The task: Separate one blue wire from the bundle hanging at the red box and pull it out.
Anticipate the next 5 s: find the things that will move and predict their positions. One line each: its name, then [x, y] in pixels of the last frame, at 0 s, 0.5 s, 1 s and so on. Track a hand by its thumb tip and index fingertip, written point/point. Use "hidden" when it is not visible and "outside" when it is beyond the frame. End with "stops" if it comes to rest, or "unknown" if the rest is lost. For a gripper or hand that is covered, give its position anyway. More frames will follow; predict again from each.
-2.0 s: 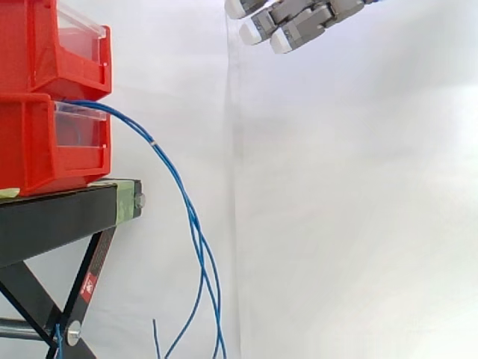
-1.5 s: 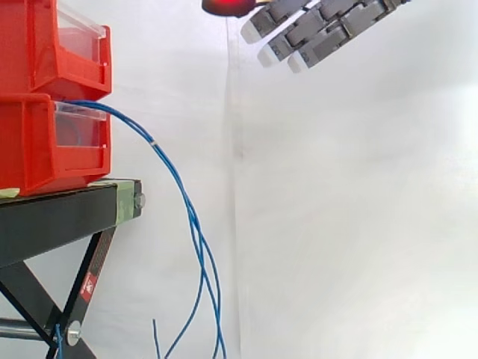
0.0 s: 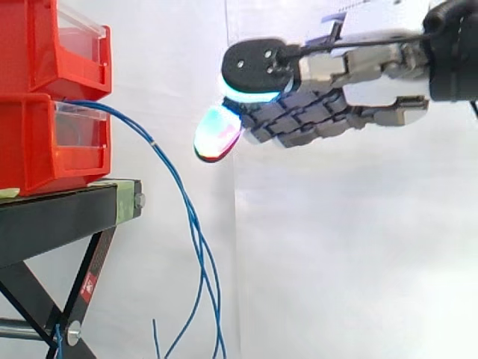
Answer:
five-fingered robot hand: [233, 87]/[206, 144] [190, 124]/[173, 167] [159, 148]/[152, 182] [149, 131]/[153, 167] [144, 121]/[153, 159] [145, 127]/[156, 165] [141, 134]/[155, 173] [131, 142]/[144, 181] [124, 147]/[134, 188] [130, 140]/[134, 186] [135, 132]/[133, 179]

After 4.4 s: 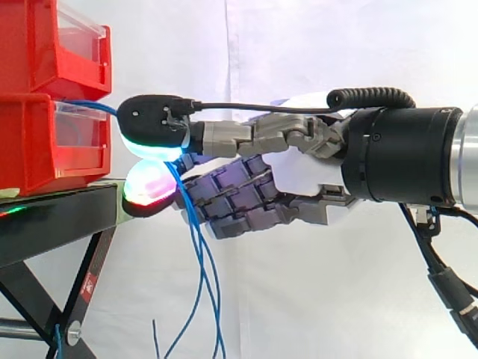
blue wire bundle: [192, 217] [192, 217] [192, 217] [192, 217] [192, 216] [195, 217] [199, 216] [200, 216] [198, 216] [197, 217] [201, 212]
five-fingered robot hand: [129, 141]/[134, 188] [135, 133]/[134, 180] [135, 125]/[129, 173] [130, 115]/[122, 164] [127, 116]/[117, 160] [129, 126]/[117, 159] [132, 129]/[119, 160] [136, 127]/[122, 160] [137, 127]/[124, 160] [139, 126]/[126, 160] [141, 123]/[126, 154]

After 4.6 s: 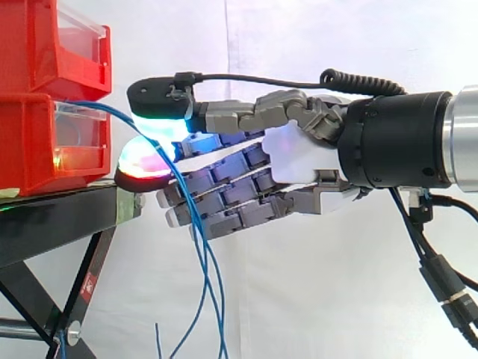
blue wire bundle: [196, 217] [202, 211] [207, 204] [211, 200] [215, 197] [219, 193] [234, 183] [249, 172] [271, 155] [281, 153] [289, 152]
five-fingered robot hand: [140, 126]/[126, 160] [142, 123]/[126, 152] [143, 120]/[126, 144] [147, 115]/[129, 141] [151, 111]/[132, 137] [155, 106]/[135, 133] [166, 93]/[146, 122] [177, 80]/[156, 110] [191, 62]/[173, 93] stops

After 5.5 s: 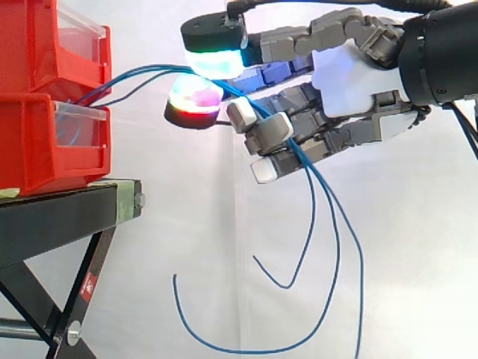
five-fingered robot hand: [193, 64]/[176, 93] [192, 68]/[177, 93] [191, 72]/[177, 93] [191, 64]/[178, 94] [193, 51]/[178, 96] [191, 62]/[178, 96] [190, 65]/[178, 96] [192, 57]/[178, 95] stops

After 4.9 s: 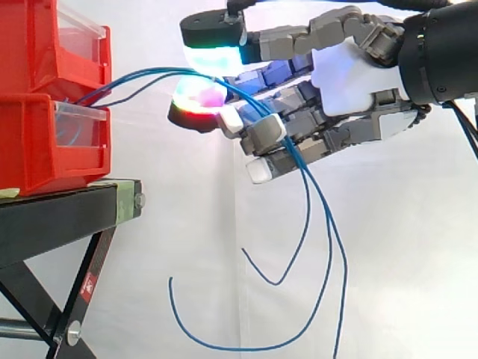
blue wire bundle: [293, 151] [301, 147] [308, 142] [315, 139] [317, 139] [318, 140] [317, 140] [313, 140] stops
five-fingered robot hand: [192, 61]/[179, 95] [191, 64]/[180, 96] [191, 67]/[181, 98] [190, 70]/[182, 99] [190, 72]/[182, 99] [190, 73]/[182, 98] [190, 74]/[181, 98] [190, 76]/[181, 98] [190, 74]/[181, 98] [190, 69]/[181, 98] [191, 65]/[181, 98]

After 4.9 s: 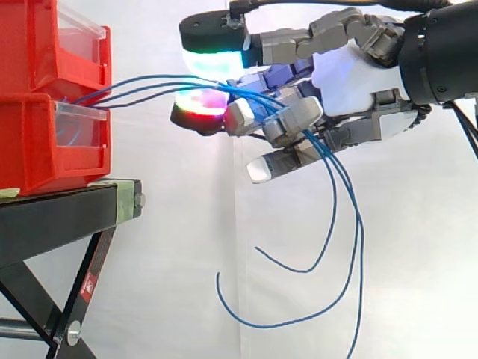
five-fingered robot hand: [190, 64]/[181, 98] [191, 66]/[181, 96] [191, 68]/[181, 95] [191, 71]/[181, 96] [193, 77]/[180, 94] [192, 66]/[180, 91] [195, 60]/[182, 93] [199, 77]/[186, 98] [199, 68]/[186, 98] stops

